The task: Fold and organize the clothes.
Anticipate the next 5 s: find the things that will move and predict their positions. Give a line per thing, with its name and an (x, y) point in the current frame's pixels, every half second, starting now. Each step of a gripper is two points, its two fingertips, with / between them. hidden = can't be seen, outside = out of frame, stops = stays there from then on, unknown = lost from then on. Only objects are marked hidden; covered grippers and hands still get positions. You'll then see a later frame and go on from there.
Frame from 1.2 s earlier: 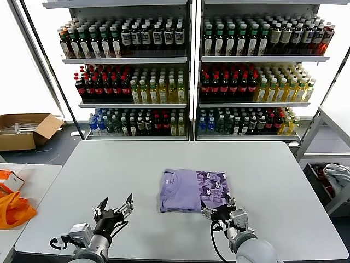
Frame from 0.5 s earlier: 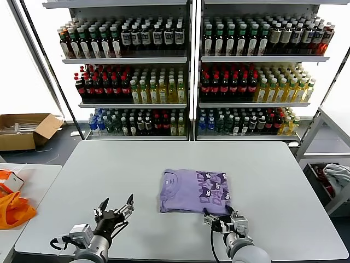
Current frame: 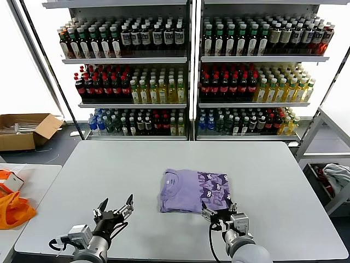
folded purple T-shirt: (195, 192) (196, 192) (194, 193) (193, 193) (192, 193) (189, 193) (186, 193) stops
robot's left gripper: (108, 199)/(131, 195) (106, 200)/(129, 196) (108, 201)/(131, 197) (109, 202)/(132, 198) (108, 203)/(131, 199) (110, 203)/(132, 199) (109, 204)/(132, 200) (108, 201)/(131, 197) (102, 190)/(127, 187) (98, 186)/(123, 184) (97, 185)/(122, 183)
robot's right gripper: (225, 199)/(203, 202) (206, 201)/(186, 207) (201, 204)/(181, 211) (199, 192)/(178, 198) (203, 181)/(184, 183) (203, 182)/(184, 185) (194, 182)/(176, 187) (199, 167)/(179, 172) (242, 165)/(220, 167) (263, 169)/(239, 169) (267, 168)/(243, 168)

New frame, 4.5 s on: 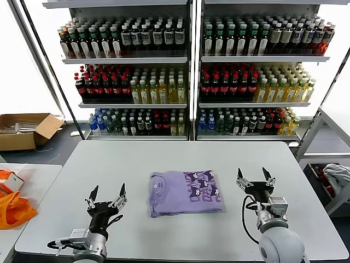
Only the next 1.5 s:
robot's right gripper: (263, 169)/(239, 169) (267, 168)/(243, 168) (270, 170)/(245, 169) (272, 172)/(248, 171)

